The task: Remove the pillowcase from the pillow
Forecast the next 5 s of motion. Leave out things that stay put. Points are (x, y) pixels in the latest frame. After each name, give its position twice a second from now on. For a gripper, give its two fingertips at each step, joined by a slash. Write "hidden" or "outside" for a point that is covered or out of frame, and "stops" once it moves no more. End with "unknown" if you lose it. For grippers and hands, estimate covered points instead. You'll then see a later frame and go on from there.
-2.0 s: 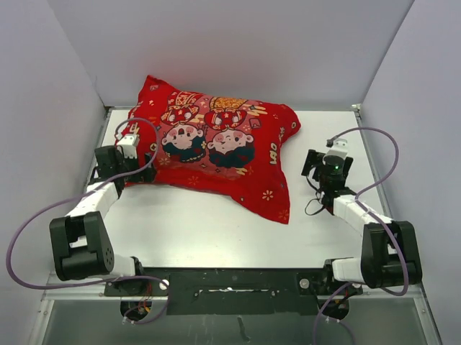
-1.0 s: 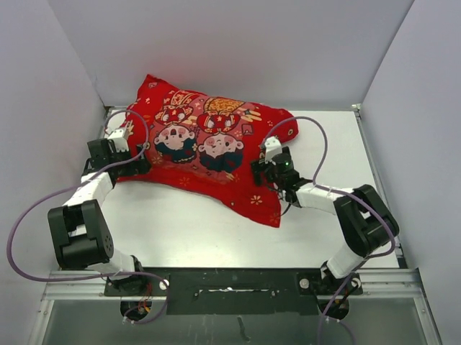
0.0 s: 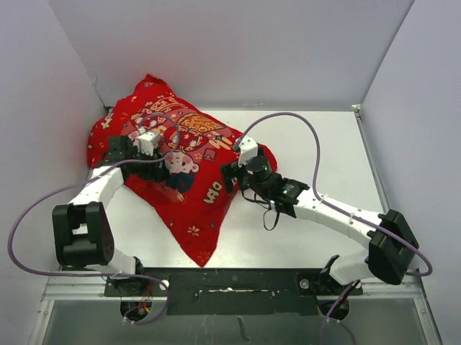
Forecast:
red patterned pillowcase: (179, 160) (195, 156) (194, 158) (194, 158) (195, 158) (196, 160) (196, 180) (200, 194) (210, 203) (232, 197) (230, 184)
robot's left gripper: (157, 172)/(170, 176) (196, 179)/(200, 184) (114, 164)/(131, 176) (108, 178)/(124, 185) (112, 182)/(122, 187) (119, 192)/(120, 193) (99, 182)/(99, 182) (96, 164)/(97, 164) (80, 126)/(81, 126) (142, 142)/(143, 142) (127, 115)/(149, 117)
robot's right gripper: (222, 178)/(245, 166) (229, 230)/(251, 214) (253, 213)/(277, 205) (247, 219)/(270, 211) (249, 213)/(263, 209) (269, 199)/(270, 199) (277, 213)/(279, 213) (284, 204)/(286, 204) (304, 182)/(306, 182) (319, 162)/(321, 163) (316, 134)/(332, 143)

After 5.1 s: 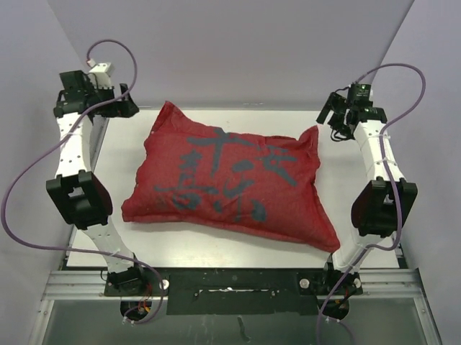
red patterned pillowcase: (229, 181) (230, 185) (236, 188) (252, 191) (244, 189) (216, 165) (191, 121) (193, 102) (192, 107) (203, 118) (212, 128)
white pillow: hidden hidden hidden hidden hidden hidden hidden hidden (193, 105) (204, 118) (213, 130)
robot's left gripper: (117, 109)/(138, 110) (126, 161)/(138, 155) (151, 177)/(159, 170) (159, 173)/(166, 167) (176, 173)/(176, 172) (150, 77)/(151, 77) (170, 47)/(171, 48) (178, 56)/(178, 57) (190, 122)/(190, 123) (204, 146)/(204, 147) (202, 150)/(203, 151)
robot's right gripper: (318, 122)/(340, 133) (225, 132)/(250, 123) (241, 160)/(260, 155) (243, 167)/(262, 162) (239, 165)/(258, 160) (220, 129)/(243, 123) (217, 176)/(235, 161) (199, 165)/(217, 153) (209, 183)/(231, 171) (202, 160)/(228, 154) (207, 153)/(223, 150)

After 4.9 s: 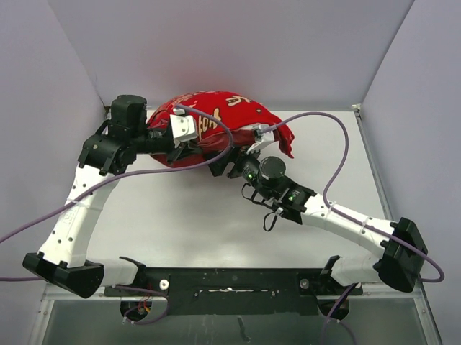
white pillow: (213, 129) (211, 131) (209, 133) (207, 134) (206, 131) (207, 130) (210, 132) (210, 138) stops
robot's left gripper: (203, 149)/(204, 150) (196, 141)/(199, 162) (189, 120)/(195, 135) (186, 106)/(194, 123) (182, 94)/(189, 104) (186, 87)/(187, 88) (214, 110)/(214, 111) (216, 122)/(216, 123) (215, 123)/(215, 124) (212, 125)/(212, 126) (208, 116)/(209, 117)
robot's right gripper: (205, 153)/(225, 150) (211, 149)/(213, 149) (201, 157)/(203, 156) (197, 158)/(199, 157) (194, 155)/(196, 154) (193, 153)/(205, 150) (207, 168)/(228, 168) (216, 136)/(235, 146) (216, 134)/(230, 142) (220, 144)/(222, 146) (221, 146)/(223, 148)

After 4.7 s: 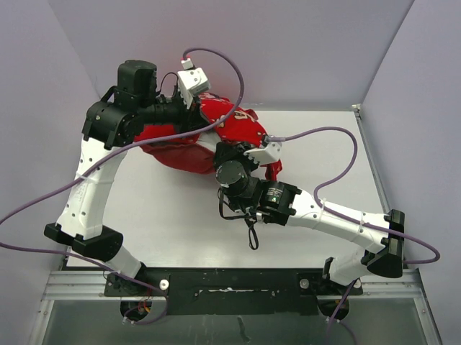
red patterned pillowcase: (209, 135) (207, 134) (205, 132) (206, 136) (203, 134) (201, 140) (200, 144) (199, 145) (198, 147) (211, 142) (229, 127)
white pillow: (209, 139) (207, 141) (206, 144) (213, 147) (206, 147) (203, 151) (200, 154) (200, 154) (200, 155) (216, 144) (242, 121)
robot's left gripper: (210, 123)/(211, 124) (204, 89)/(204, 90) (190, 73)/(191, 74) (169, 51)/(170, 52) (166, 54)/(167, 56) (177, 74)/(178, 75) (179, 79)/(180, 80) (178, 79)/(179, 80) (174, 82)/(175, 83) (153, 86)/(169, 99) (120, 87)/(140, 108)
robot's right gripper: (221, 145)/(223, 146) (225, 158)/(227, 159) (230, 175)/(232, 176) (244, 194)/(245, 195) (237, 186)/(256, 191) (190, 188)/(211, 169) (192, 191)/(208, 164) (181, 194)/(190, 163) (180, 179)/(182, 171) (206, 139)/(208, 137) (230, 84)/(232, 83)

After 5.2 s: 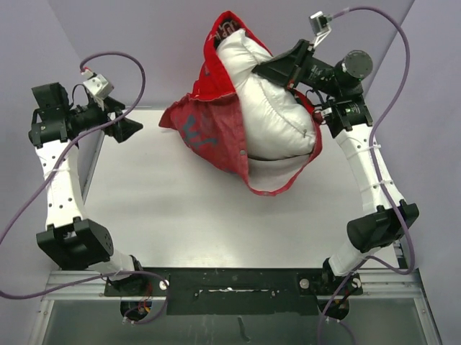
red patterned pillowcase: (236, 119) (265, 116) (262, 116) (264, 114) (261, 109) (243, 116) (226, 145) (220, 151) (216, 150) (223, 145) (233, 142)
white pillow: (255, 109) (288, 112) (285, 114) (287, 111) (284, 106) (277, 114) (267, 144) (263, 152) (268, 151) (274, 150) (278, 149)
robot's left gripper: (126, 107)/(143, 125) (166, 123)/(177, 141) (159, 96)/(168, 114) (171, 121)/(176, 139) (177, 126)/(177, 126) (121, 113)/(122, 113) (101, 126)/(102, 126) (95, 115)/(95, 115) (95, 116)/(95, 117) (138, 108)/(152, 121) (169, 166)/(176, 181)
robot's right gripper: (253, 69)/(253, 69) (306, 65)/(305, 66) (302, 75)/(301, 76) (304, 73)/(303, 73) (302, 67)/(301, 68) (317, 63)/(317, 66) (334, 108)/(335, 111) (341, 132)/(342, 135) (346, 138)/(347, 141) (352, 150)/(354, 152) (339, 146)/(341, 148)

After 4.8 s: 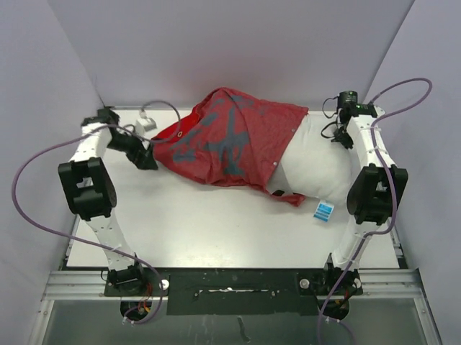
red patterned pillowcase: (232, 142) (233, 142) (222, 139) (215, 138) (213, 137) (203, 148) (186, 160) (175, 160) (173, 160) (173, 160) (176, 164)
white pillow: (279, 149) (275, 149) (264, 143) (259, 142) (261, 143) (263, 147) (254, 144) (240, 141) (231, 141) (229, 139) (242, 145)
robot's left gripper: (149, 156)/(159, 168) (166, 151)/(174, 169) (173, 151)/(181, 171) (179, 163)/(186, 183) (167, 157)/(168, 157) (109, 169)/(109, 169) (113, 147)/(124, 167) (130, 124)/(141, 139) (134, 129)/(144, 143) (139, 142)/(142, 145) (131, 152)/(132, 152)
robot's right gripper: (345, 146)/(347, 148) (337, 145)/(339, 147) (327, 125)/(329, 126) (322, 132)/(324, 133) (324, 134)/(326, 136) (327, 135)/(329, 137) (313, 107)/(315, 108) (289, 112)/(291, 112) (285, 103)/(286, 103) (280, 103)/(280, 103) (316, 112)/(317, 114)

